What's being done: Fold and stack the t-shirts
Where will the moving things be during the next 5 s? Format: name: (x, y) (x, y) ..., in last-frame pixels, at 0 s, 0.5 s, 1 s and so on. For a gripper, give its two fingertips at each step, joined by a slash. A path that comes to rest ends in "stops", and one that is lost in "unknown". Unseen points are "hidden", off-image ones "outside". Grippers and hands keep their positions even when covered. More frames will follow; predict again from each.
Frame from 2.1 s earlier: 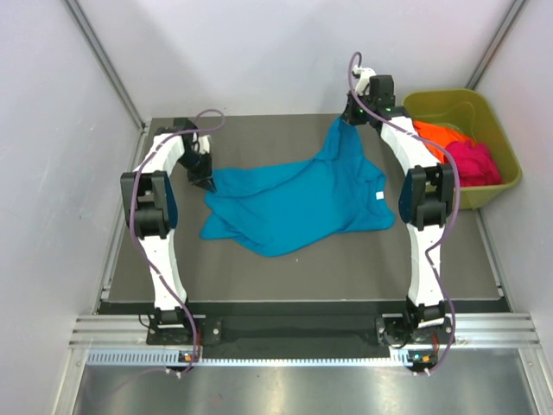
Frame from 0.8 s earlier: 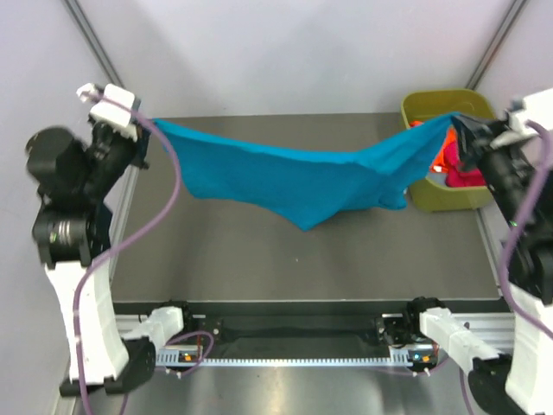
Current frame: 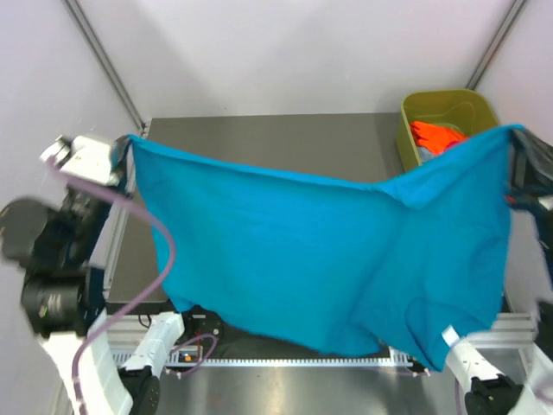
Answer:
teal t-shirt: (339, 250) (292, 251) (295, 233) (296, 212) (296, 202) (322, 166) (327, 198) (320, 239) (310, 261) (303, 246) (302, 221)
robot's left gripper: (129, 134)/(129, 134) (196, 170)/(196, 170) (207, 155)/(207, 155) (201, 139)/(201, 139) (199, 122)/(199, 122) (182, 109)/(182, 109) (145, 147)/(145, 147) (120, 152)/(120, 152) (187, 173)/(187, 173) (205, 167)/(205, 167) (206, 145)/(206, 145)
robot's right gripper: (517, 120)/(517, 120) (378, 130)/(378, 130) (357, 129)/(357, 129) (340, 105)/(340, 105) (358, 97)/(358, 97) (418, 72)/(418, 72) (484, 148)/(484, 148) outside (405, 142)/(405, 142) (366, 132)/(366, 132) (362, 127)/(362, 127)

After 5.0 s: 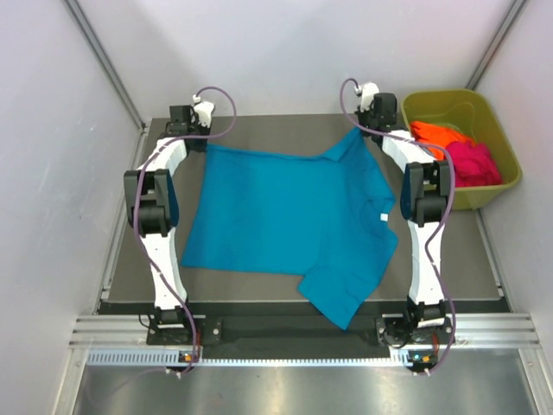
teal t-shirt: (302, 219) (301, 202) (301, 200) (301, 196) (300, 205) (302, 211) (304, 218) stops
robot's left gripper: (206, 144)/(206, 144) (201, 135)/(201, 135) (198, 136)/(198, 136) (193, 124)/(193, 124) (194, 145)/(194, 145) (192, 152)/(192, 152) (193, 171)/(193, 171) (194, 182)/(194, 182) (195, 196)/(197, 197) (209, 176)/(213, 177) (227, 203)/(227, 203)
robot's right gripper: (362, 125)/(362, 125) (355, 104)/(355, 104) (358, 114)/(358, 114) (364, 102)/(364, 102) (362, 130)/(362, 130) (368, 143)/(368, 143) (372, 153)/(372, 153) (370, 165)/(370, 165) (368, 171)/(368, 171) (365, 173)/(365, 173) (363, 170)/(363, 170)

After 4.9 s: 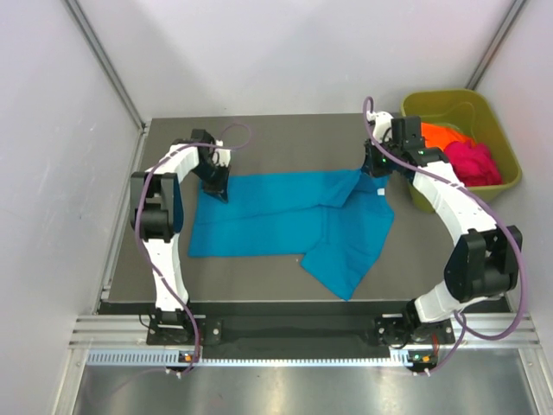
robot's right gripper: (363, 170)/(363, 170) (358, 167)/(358, 167) (357, 166)/(357, 166) (356, 166)/(370, 161) (338, 203)/(345, 204) (345, 200)/(351, 203) (342, 198)/(348, 200) (342, 202)/(343, 202) (343, 197)/(343, 197) (339, 211)/(339, 211) (342, 212)/(353, 215)

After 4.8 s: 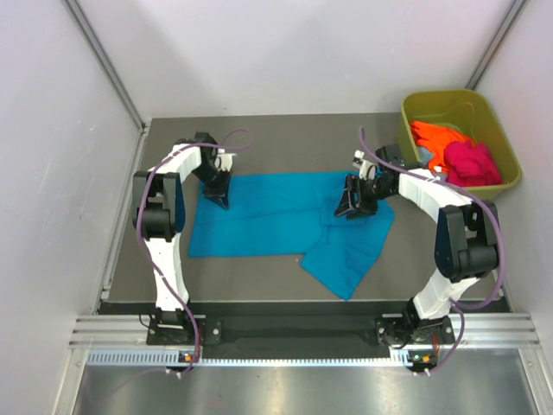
robot's left gripper: (228, 208)/(228, 208) (229, 210)/(229, 210) (229, 210)/(229, 210) (229, 210)/(229, 210) (229, 210)/(229, 210) (229, 210)/(229, 210) (229, 211)/(229, 211) (229, 212)/(229, 212) (229, 211)/(229, 211) (223, 201)/(225, 201) (220, 199)/(220, 199)
robot's right gripper: (336, 215)/(347, 218) (365, 204)/(376, 209) (364, 204)/(374, 208) (364, 200)/(368, 202) (367, 209)/(367, 209) (368, 206)/(374, 208) (372, 212)/(380, 215) (371, 210)/(374, 212) (370, 209)/(377, 211) (361, 188)/(374, 191) (352, 184)/(366, 186)

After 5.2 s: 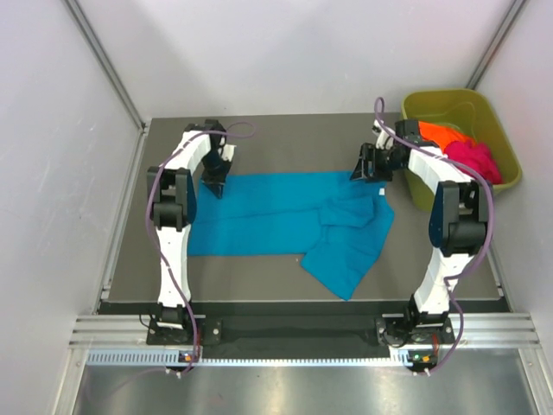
teal t-shirt: (302, 220) (293, 216) (276, 203) (267, 197) (267, 196) (274, 187) (277, 181) stops
robot's left gripper: (220, 198)/(220, 198) (213, 189)/(213, 189) (205, 169)/(205, 169) (203, 162)/(203, 162) (204, 162)/(204, 162) (203, 161)/(203, 161) (197, 155)/(208, 157) (199, 155)/(210, 156) (204, 180)/(214, 181) stops
robot's right gripper: (351, 180)/(365, 181) (346, 173)/(362, 174) (345, 170)/(362, 170) (341, 184)/(356, 184) (350, 178)/(350, 178) (355, 156)/(355, 156) (356, 147)/(374, 146) (348, 160)/(359, 164) (340, 180)/(347, 186) (335, 179)/(342, 185) (327, 183)/(335, 189)

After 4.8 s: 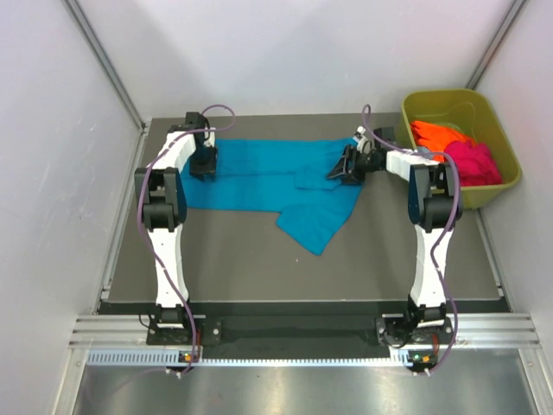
robot's left gripper: (204, 181)/(214, 181) (204, 180)/(214, 180) (204, 180)/(214, 180) (204, 180)/(214, 180) (204, 180)/(214, 180) (205, 180)/(215, 180) (205, 182)/(216, 182) (197, 191)/(208, 192) (172, 190)/(184, 189) (167, 193)/(180, 192) (166, 197)/(178, 195)
robot's right gripper: (327, 178)/(334, 183) (332, 190)/(340, 196) (332, 188)/(341, 193) (332, 184)/(340, 189) (328, 182)/(335, 186) (329, 185)/(336, 190) (341, 194)/(350, 196) (312, 230)/(316, 222) (312, 253)/(315, 243) (314, 256)/(316, 247) (315, 250)/(316, 249)

